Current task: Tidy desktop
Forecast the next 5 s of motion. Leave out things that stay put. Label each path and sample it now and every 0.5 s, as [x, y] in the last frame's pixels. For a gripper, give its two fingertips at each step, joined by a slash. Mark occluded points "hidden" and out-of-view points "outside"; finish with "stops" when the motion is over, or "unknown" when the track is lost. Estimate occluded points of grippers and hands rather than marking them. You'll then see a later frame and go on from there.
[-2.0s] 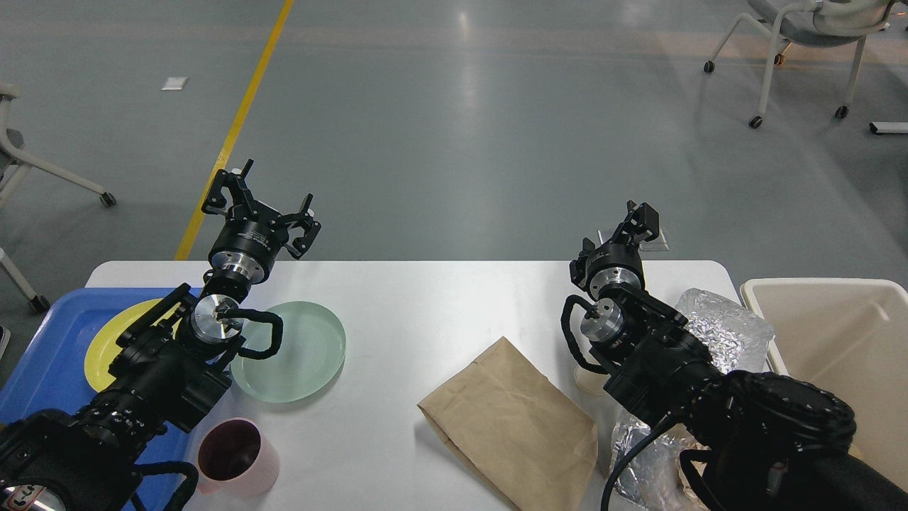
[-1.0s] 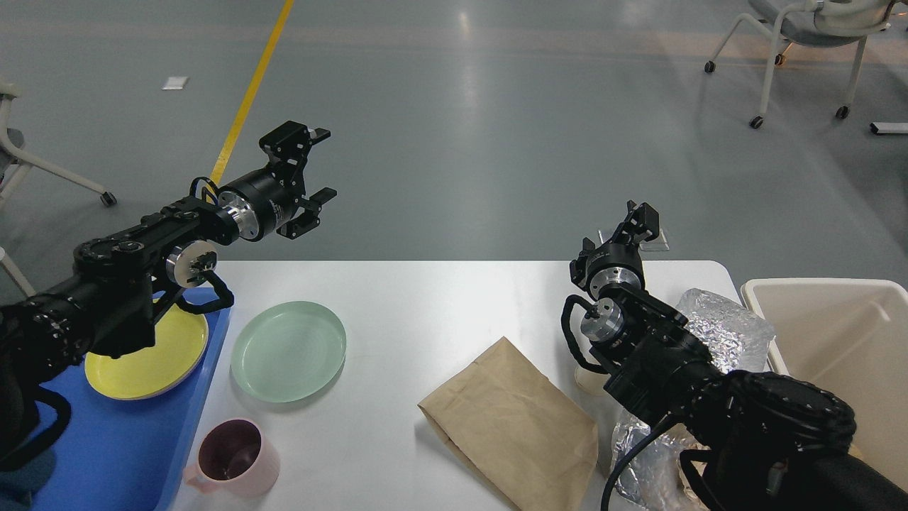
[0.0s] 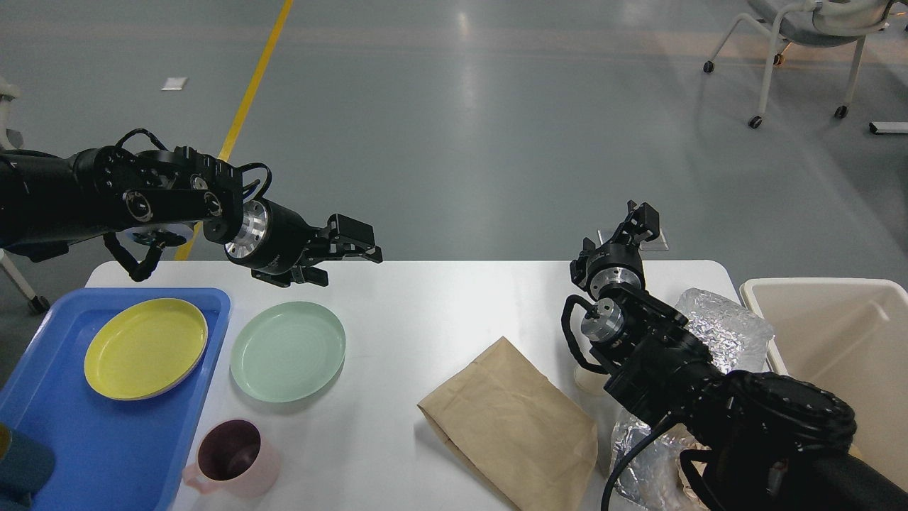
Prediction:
pink mug: [236, 458] [236, 458] [236, 458] [236, 458] [236, 458] [236, 458] [236, 458] [236, 458] [234, 457] [224, 448] [217, 436]
robot's left gripper: [375, 256]/[325, 277] [374, 255]/[324, 277] [367, 263]/[317, 285] [288, 322]/[221, 336] [216, 404]/[137, 396] [201, 399]/[135, 375] [199, 384]/[135, 362] [221, 429]/[161, 406] [254, 445]/[203, 421] [219, 437]/[212, 434] [198, 418]/[198, 418]

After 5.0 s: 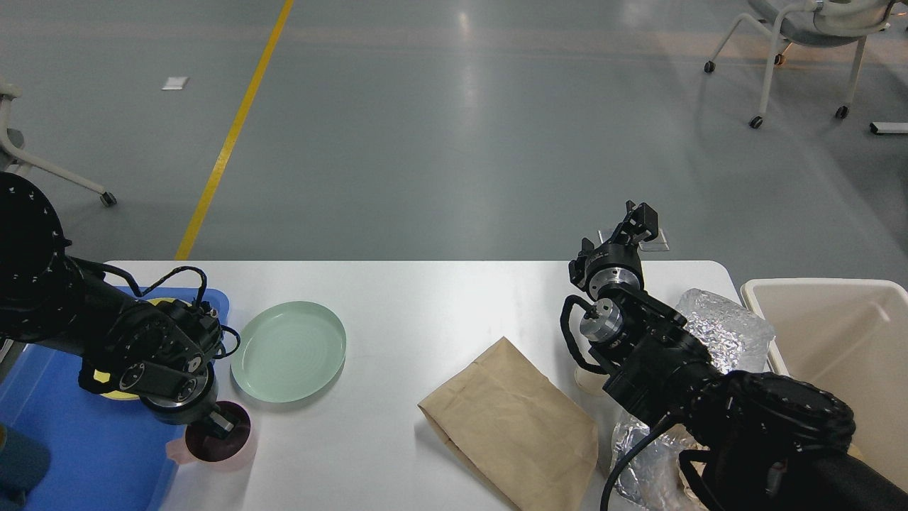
pink mug: [216, 437] [233, 384] [247, 326] [206, 342] [151, 387] [131, 430] [118, 445] [110, 458] stops
robot's left gripper: [197, 419]/[197, 419] [249, 383]/[249, 383] [219, 306]/[219, 306] [190, 319]/[190, 319] [122, 376]/[122, 376] [100, 426]/[100, 426] [53, 439]/[52, 439] [83, 466]/[74, 469] [91, 468]/[54, 478] [87, 415]/[42, 431] [135, 365]/[91, 378]

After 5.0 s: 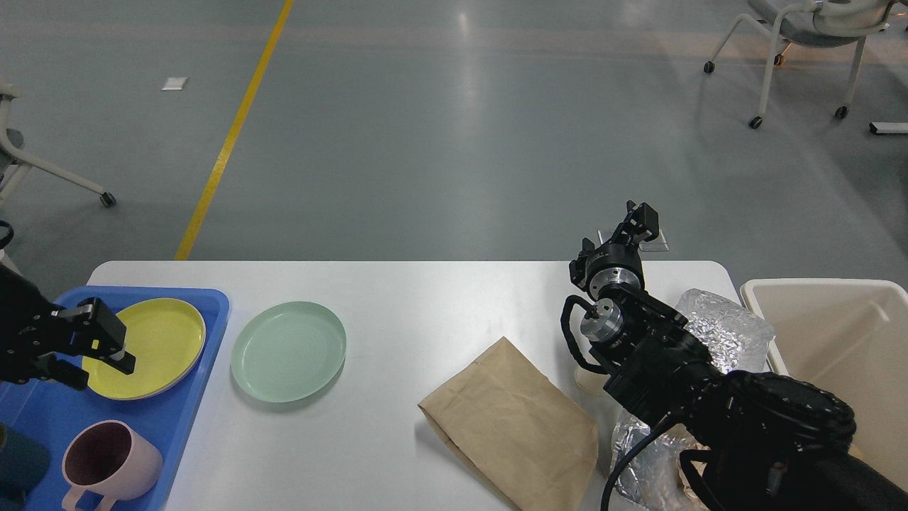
robot's left gripper: [136, 364]/[92, 378] [225, 308]/[182, 313] [284, 241]/[239, 237] [263, 232]/[217, 224] [257, 284]/[210, 270] [271, 285]/[229, 271] [296, 316]/[261, 308] [286, 363]/[250, 359] [247, 376]/[212, 388] [248, 379]/[224, 398] [250, 381]/[234, 396]

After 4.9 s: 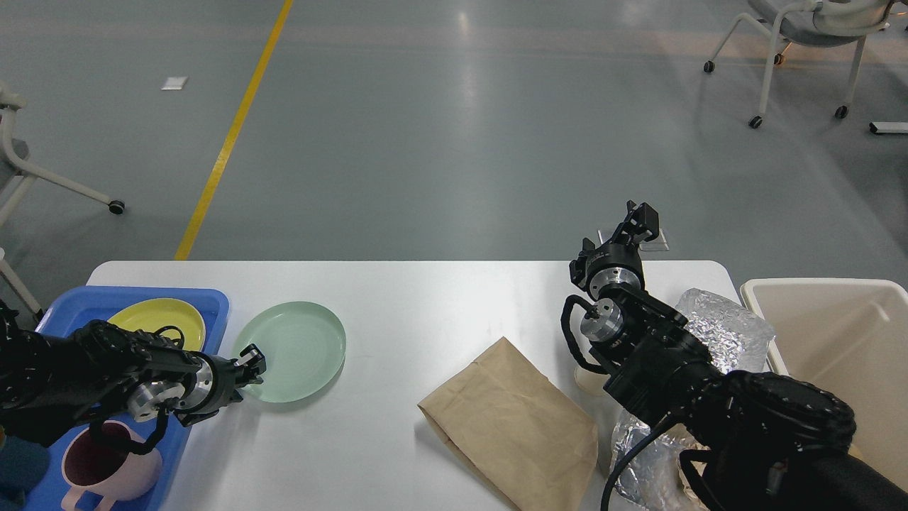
pale green plate: [288, 352] [288, 352] [293, 355] [299, 344] [266, 298] [235, 230] [184, 277] [131, 298] [88, 313] [111, 323] [135, 335]
robot's left gripper: [251, 380]/[234, 395] [244, 385]/[239, 390] [245, 392]/[245, 392] [255, 376]/[255, 376] [185, 302]/[185, 302] [142, 153]/[142, 153] [93, 290]/[91, 291] [38, 338]/[36, 340] [44, 364]/[41, 368] [90, 369]/[87, 375] [102, 390]/[96, 401]

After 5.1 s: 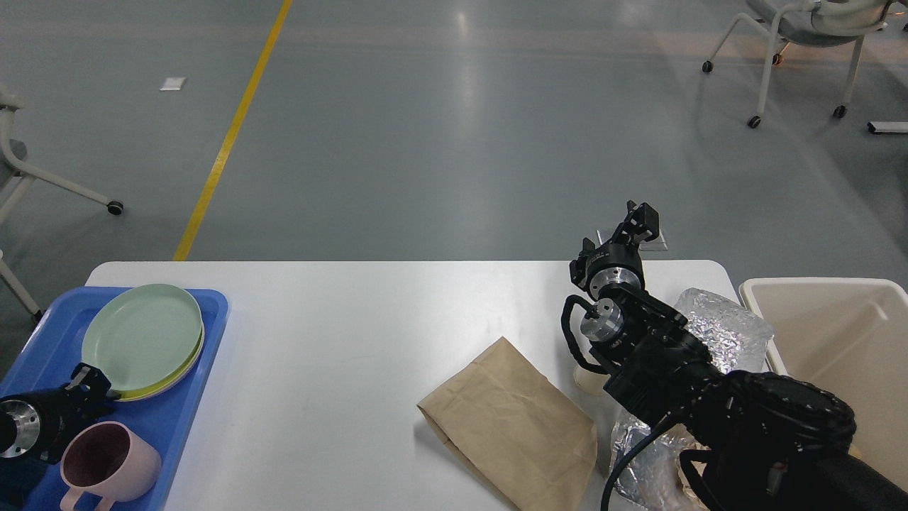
robot's left gripper: [111, 393]/[101, 415] [72, 351]/[57, 390] [100, 192]/[85, 238] outside/[143, 59] [16, 26]/[76, 85] outside/[33, 106] [98, 57]/[154, 107] [181, 78]/[228, 125] [209, 82]/[256, 128] [216, 116]/[266, 155] [224, 165]/[271, 200]

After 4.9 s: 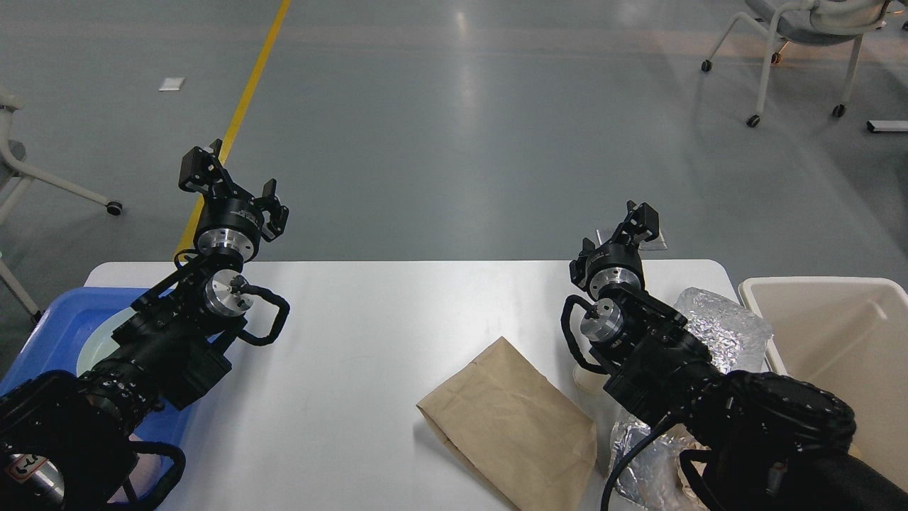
robot's right gripper: [633, 203]/[592, 237] [633, 203]/[592, 237] [633, 203]/[593, 237] [633, 203]/[593, 237] [633, 203]/[593, 237] [632, 202]/[593, 236] [632, 164]/[593, 202] [630, 153]/[594, 194] [632, 128]/[594, 170] [635, 135]/[597, 176] [638, 128]/[600, 170]

